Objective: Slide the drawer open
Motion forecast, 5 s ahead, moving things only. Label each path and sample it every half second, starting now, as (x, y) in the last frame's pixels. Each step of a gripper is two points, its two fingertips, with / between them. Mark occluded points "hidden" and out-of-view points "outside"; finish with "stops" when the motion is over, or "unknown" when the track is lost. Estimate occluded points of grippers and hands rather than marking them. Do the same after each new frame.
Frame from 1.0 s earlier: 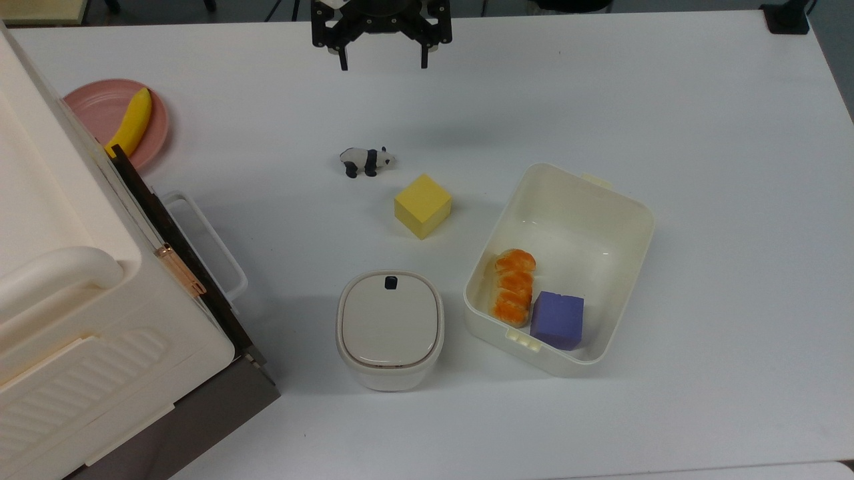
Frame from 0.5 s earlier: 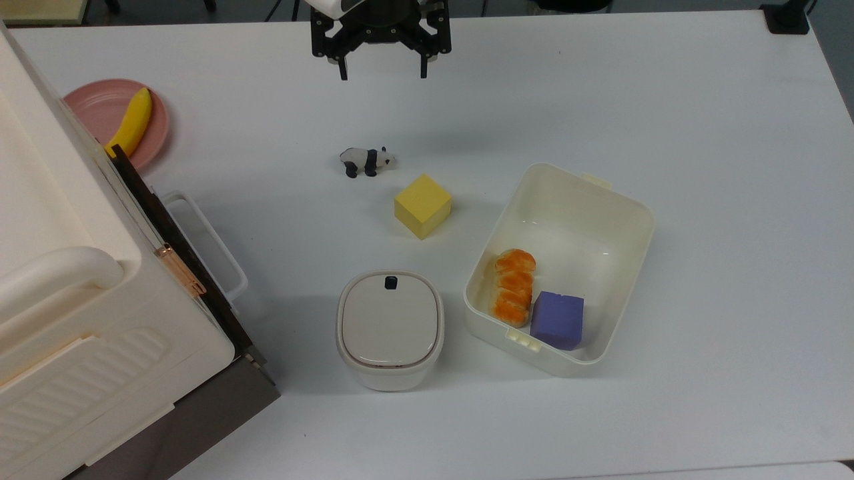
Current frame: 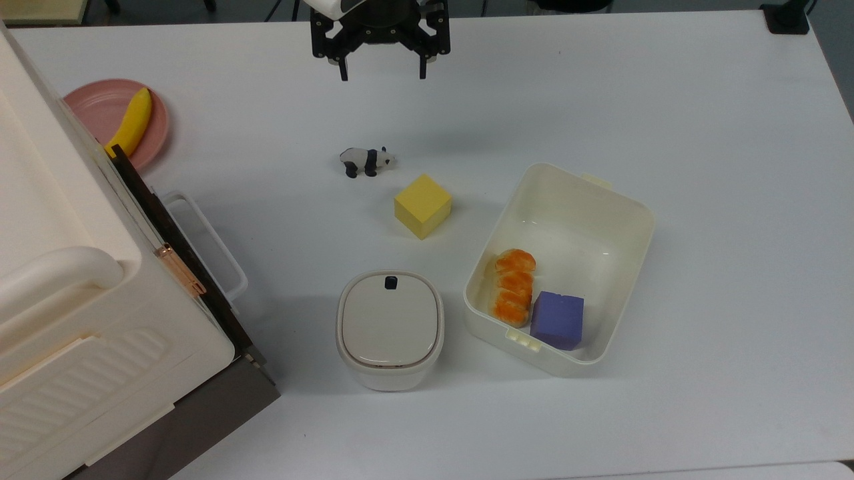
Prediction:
brown wooden drawer with white handle: (123, 296) (123, 296) (123, 296) (123, 296) (123, 296) (123, 296) (123, 296) (123, 296) (123, 296) (137, 287) (174, 266)
gripper: (348, 76)/(419, 75) (352, 78)/(415, 77) (352, 78)/(415, 77) (352, 78)/(415, 77) (352, 81)/(415, 79) (340, 93)/(401, 89) (244, 166)/(306, 156) (215, 223)/(276, 214) (203, 239)/(262, 231) (221, 232)/(278, 222) (265, 215)/(317, 200)

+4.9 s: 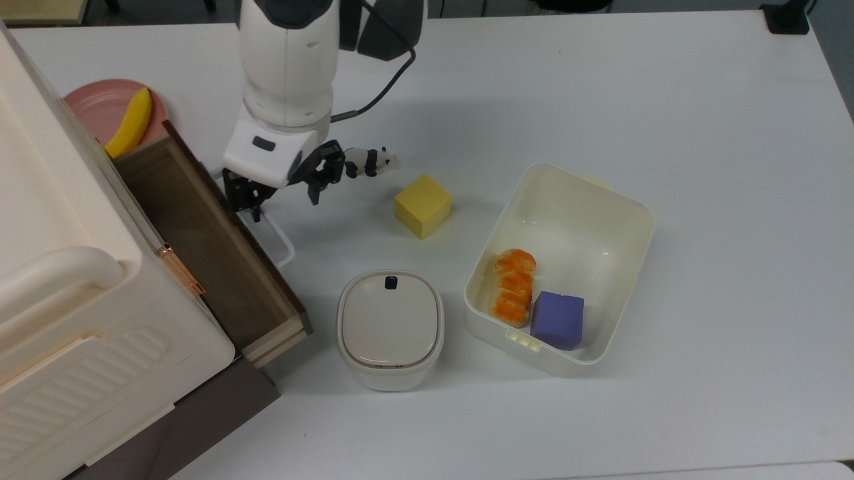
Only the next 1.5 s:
brown wooden drawer with white handle: (171, 268) (197, 254) (212, 247) (212, 247)
gripper: (259, 217)/(312, 203) (306, 209)/(354, 190) (315, 205)/(367, 187) (337, 176)/(398, 166)

